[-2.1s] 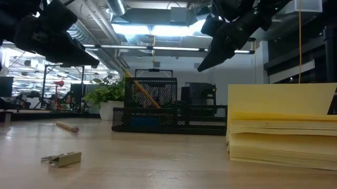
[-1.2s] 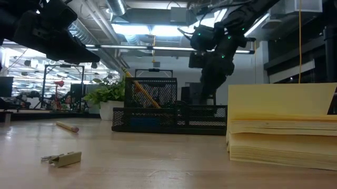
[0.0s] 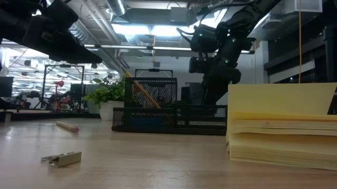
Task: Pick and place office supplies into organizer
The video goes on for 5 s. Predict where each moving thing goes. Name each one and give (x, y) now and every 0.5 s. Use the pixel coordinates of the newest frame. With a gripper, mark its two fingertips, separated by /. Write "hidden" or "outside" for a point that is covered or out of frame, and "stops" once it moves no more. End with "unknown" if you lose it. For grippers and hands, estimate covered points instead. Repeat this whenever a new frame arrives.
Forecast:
robot's right gripper: (203, 111)/(201, 112) (205, 124)/(203, 124) (204, 127)/(202, 127) (203, 128)/(202, 127) (204, 128)/(202, 127) (205, 128)/(204, 128) (212, 130)/(211, 129) (206, 122)/(205, 121) (201, 111)/(200, 111) (194, 89)/(193, 90) (187, 64)/(186, 66)

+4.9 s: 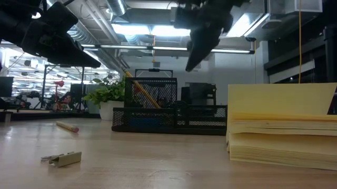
small paper clip: (188, 71) (176, 62) (159, 57) (157, 65) (154, 88) (151, 100) (154, 103) (154, 104) hidden hidden hidden
robot's right gripper: (188, 68)/(187, 70) (174, 40)/(173, 44) (152, 42)/(152, 46) (158, 64)/(158, 67) (148, 82)/(148, 83) (151, 99)/(151, 98) (154, 102)/(154, 100) (153, 102)/(154, 100) (157, 73)/(156, 73) (207, 60)/(207, 62) (256, 58)/(258, 59)

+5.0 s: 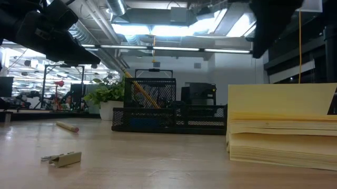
robot's left gripper: (100, 61)/(99, 61) (99, 61)/(99, 60) (100, 60)/(99, 60) (100, 60)/(99, 59) (100, 60)/(99, 59) (100, 60)/(99, 59) (100, 60)/(99, 59) (100, 60)/(99, 59) (100, 60)/(99, 59) (100, 60)/(99, 59) (102, 53)/(102, 52)
robot's right gripper: (259, 58)/(261, 58) (328, 49)/(331, 48) outside outside outside outside outside outside outside outside (331, 103)/(335, 105)

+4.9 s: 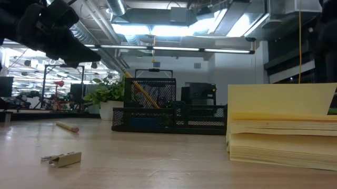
green eraser: (332, 111) (286, 77) (247, 58) (220, 49) (210, 38) stops
robot's left gripper: (101, 58)/(100, 57) (107, 32)/(107, 30) (116, 23)/(114, 17) (162, 14)/(162, 2) (185, 24)/(186, 10) (192, 33)/(194, 20) (190, 38)/(193, 26) (192, 34)/(193, 22) (190, 42)/(194, 21) (205, 49)/(210, 28) (207, 43)/(212, 22)
robot's right gripper: outside (284, 70)/(286, 73) (247, 58)/(248, 60) (222, 49)/(223, 52) (210, 37)/(210, 39) (209, 38)/(209, 40) (208, 37)/(208, 39) (208, 38)/(208, 39) (209, 38)/(209, 40) stops

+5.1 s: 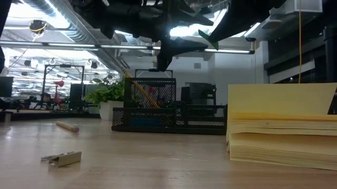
green eraser: (209, 39) (208, 40) (205, 39) (199, 36) (189, 36) (162, 56) (143, 84) (136, 96) (133, 103) (127, 108) (127, 108)
robot's left gripper: (207, 45)/(212, 24) (206, 47)/(210, 32) (208, 37)/(209, 36) (207, 35)/(207, 34) (190, 27)/(191, 27) (160, 52)/(160, 52) (144, 78)/(144, 77) (139, 95)/(139, 95) (141, 95)/(140, 95) (147, 79)/(146, 79) (120, 89)/(116, 89)
robot's right gripper: (210, 40)/(210, 42) (210, 40)/(210, 42) (210, 40)/(210, 41) (210, 40)/(210, 41) (208, 28)/(208, 29) (212, 29)/(212, 30) (207, 26)/(207, 26) (207, 26)/(207, 26) (207, 26)/(207, 26) (207, 26)/(207, 26) (205, 33)/(206, 34)

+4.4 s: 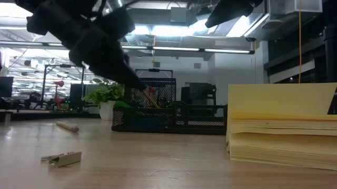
green eraser: (127, 108) (127, 108) (127, 108) (129, 114) (130, 119) stops
robot's left gripper: (145, 87)/(144, 88) (123, 86)/(119, 85) (109, 96)/(109, 96) (113, 106)/(113, 106) (120, 100)/(120, 100) (129, 32)/(129, 32) (132, 43)/(132, 43) (133, 74)/(133, 74) (144, 88)/(143, 88) (144, 91)/(143, 91) (141, 109)/(141, 108)
robot's right gripper: (207, 26)/(207, 26) (206, 30)/(207, 31) (204, 35)/(204, 36) (204, 35)/(204, 36) (204, 35)/(204, 35) (204, 36)/(205, 36) (204, 50)/(204, 50) (201, 54)/(202, 54) (199, 56)/(200, 56) stops

